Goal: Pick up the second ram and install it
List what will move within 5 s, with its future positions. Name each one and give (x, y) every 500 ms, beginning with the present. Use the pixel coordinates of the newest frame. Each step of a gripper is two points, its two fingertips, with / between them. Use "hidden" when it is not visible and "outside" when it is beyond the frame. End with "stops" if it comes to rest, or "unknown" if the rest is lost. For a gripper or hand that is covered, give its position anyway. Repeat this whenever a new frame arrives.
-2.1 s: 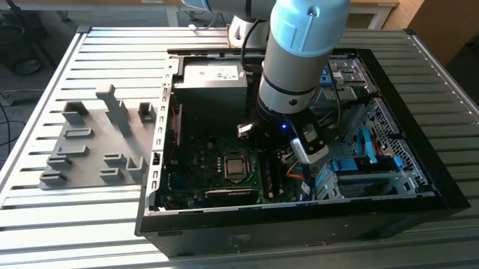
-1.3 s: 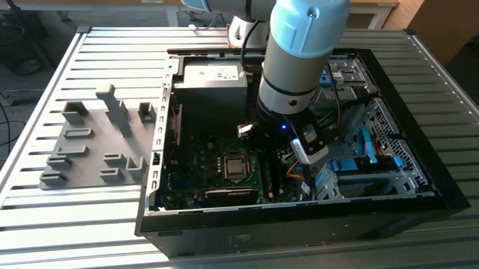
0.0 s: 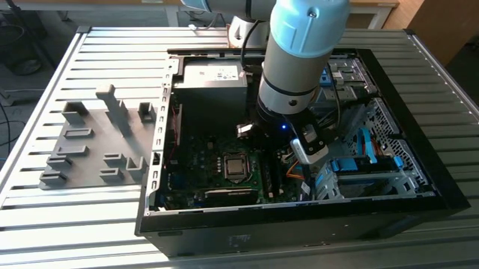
gripper: (267, 156)/(262, 156) (268, 152)/(263, 152) (268, 148)/(264, 148) (267, 148)/(267, 148) (267, 149)/(267, 149) (267, 150)/(267, 150) (267, 151)/(266, 151) stops

